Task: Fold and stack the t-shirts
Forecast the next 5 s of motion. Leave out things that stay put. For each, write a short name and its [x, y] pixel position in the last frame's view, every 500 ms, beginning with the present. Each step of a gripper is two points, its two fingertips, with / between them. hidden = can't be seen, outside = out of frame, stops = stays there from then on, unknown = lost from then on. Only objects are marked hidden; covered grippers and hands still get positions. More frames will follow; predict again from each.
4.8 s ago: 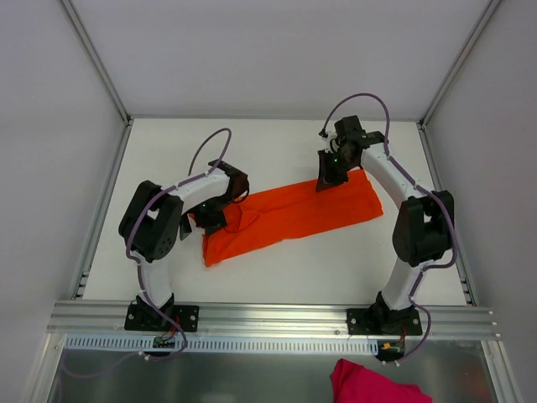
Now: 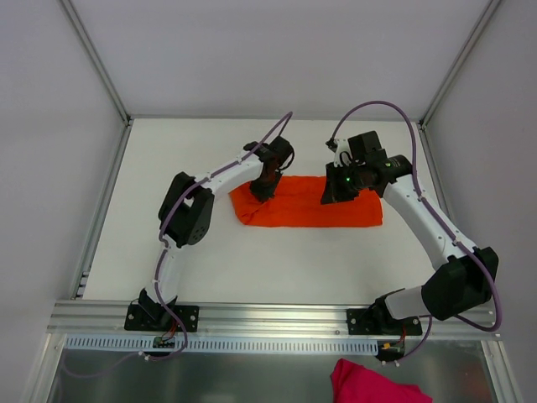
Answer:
orange t-shirt: [305, 202] [303, 203] [301, 203] [299, 204] [297, 204] [295, 205] [293, 205] [291, 206] [289, 206] stops
left gripper: [260, 201]/[264, 201] [256, 201]/[261, 202] [253, 202]/[257, 202] [249, 202]/[253, 203] [245, 203]/[250, 203] [242, 204]/[246, 204] [238, 204]/[242, 204] [234, 205]/[239, 205] [231, 205]/[235, 205] [227, 206]/[231, 206] [223, 207]/[228, 206]
right gripper: [321, 203]/[326, 203] [320, 204]/[325, 204] [320, 205]/[324, 205] [319, 206]/[324, 206] [319, 207]/[323, 207] [318, 208]/[323, 208] [318, 209]/[322, 209] [317, 210]/[322, 210] stops

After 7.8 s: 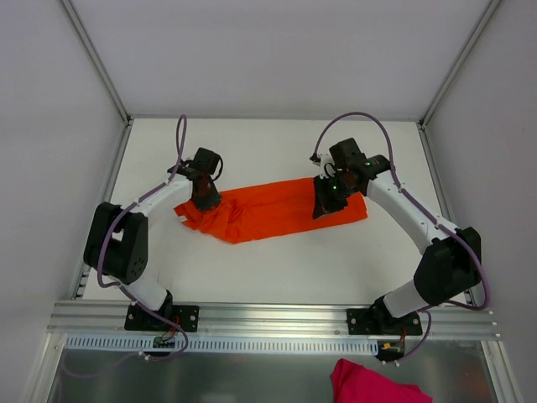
orange t-shirt: [274, 210] [274, 210] [274, 210] [274, 210] [274, 210] [274, 210] [276, 209] [276, 207] [277, 205] [267, 217] [265, 220]
left gripper: [202, 210]/[207, 209] [195, 211]/[200, 211] [191, 215]/[197, 215] [195, 223]/[201, 223] [190, 238]/[201, 236] [185, 248]/[202, 245] [194, 230]/[213, 230] [200, 223]/[212, 223] [205, 216]/[211, 216] [190, 245]/[212, 246] [184, 254]/[213, 257]

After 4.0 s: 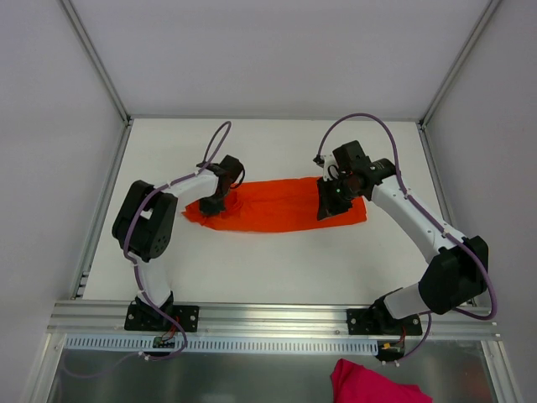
orange t-shirt: [277, 205] [267, 217] [265, 220] [270, 217] [274, 213] [279, 209] [283, 205] [288, 201] [293, 197] stops
left gripper: [206, 216]/[211, 216] [190, 245]/[212, 246] [184, 254]/[213, 257] [187, 246]/[213, 248] [190, 238]/[212, 240] [193, 229]/[212, 231] [196, 221]/[212, 223] [199, 213]/[211, 214] [203, 204]/[211, 205] [206, 197]/[211, 197] [206, 199]/[211, 199]
right gripper: [317, 220]/[321, 218] [317, 221]/[321, 219] [317, 220]/[321, 218] [318, 218]/[322, 217] [319, 216]/[323, 215] [320, 214]/[324, 214] [320, 213]/[325, 212] [321, 211]/[326, 210] [322, 209]/[327, 209] [323, 207]/[328, 207] [322, 204]/[327, 204]

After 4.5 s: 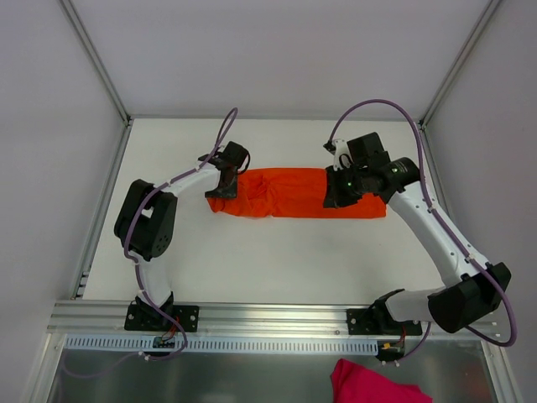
orange t-shirt: [297, 193] [295, 194] [293, 195] [291, 196] [289, 197] [287, 198] [285, 199] [283, 200] stops
left gripper: [206, 196]/[211, 197] [206, 199]/[211, 199] [206, 201]/[211, 201] [207, 203]/[211, 203] [207, 205]/[212, 205] [208, 207]/[212, 207] [208, 209]/[212, 208] [208, 211]/[213, 210] [209, 213]/[213, 212] [209, 212]/[214, 211] [211, 206]/[215, 205]
right gripper: [323, 207]/[328, 207] [322, 204]/[327, 204] [321, 201]/[326, 201] [320, 198]/[325, 198] [319, 194]/[324, 194] [318, 191]/[323, 191] [317, 188]/[322, 188] [316, 185]/[321, 185] [314, 182]/[320, 182] [313, 184]/[319, 184] [313, 194]/[318, 194]

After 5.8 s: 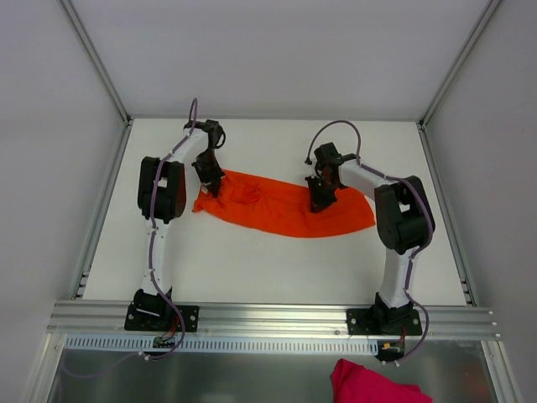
orange t-shirt: [285, 206] [284, 208] [288, 210] [289, 210] [289, 210] [289, 210] [289, 207] [297, 200] [294, 198] stops
left gripper: [213, 196]/[217, 196] [229, 183]/[234, 181] [239, 182]/[244, 181] [248, 181]/[254, 180] [251, 193]/[256, 192] [251, 200]/[256, 199] [252, 192]/[257, 191] [261, 179]/[266, 177] [272, 169]/[285, 162] [278, 178]/[298, 170] [244, 169]/[262, 159]
right gripper: [311, 212]/[316, 212] [287, 225]/[292, 224] [276, 225]/[281, 224] [308, 186]/[313, 186] [367, 190]/[371, 190] [369, 208]/[373, 208] [346, 216]/[350, 215] [328, 215]/[333, 214] [325, 221]/[330, 220] [330, 212]/[335, 211] [336, 202]/[341, 202]

